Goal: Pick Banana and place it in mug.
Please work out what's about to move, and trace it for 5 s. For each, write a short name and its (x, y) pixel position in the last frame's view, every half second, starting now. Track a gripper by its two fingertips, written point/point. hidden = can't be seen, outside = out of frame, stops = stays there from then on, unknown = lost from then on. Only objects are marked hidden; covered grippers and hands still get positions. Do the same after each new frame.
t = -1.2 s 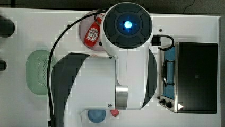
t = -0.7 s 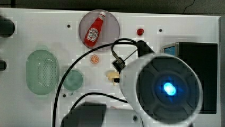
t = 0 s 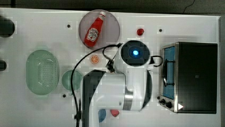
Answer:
yellow peeled toy banana: hidden hidden hidden (114, 76) (113, 73) (112, 70) hidden hidden hidden (74, 76) (73, 78)
gripper: (129, 80)/(113, 70) (124, 80)/(108, 78) (124, 75)/(109, 77) (124, 81)/(111, 84) (121, 75)/(114, 76) (123, 76)/(116, 78) (127, 78)/(119, 79) (106, 75)/(96, 77) (82, 85)/(73, 86) (69, 81)/(61, 82) (71, 83)/(63, 83)

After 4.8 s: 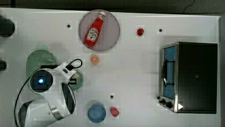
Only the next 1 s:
gripper: (68, 82)/(61, 82) (77, 85)/(64, 85) (76, 81)/(59, 80)

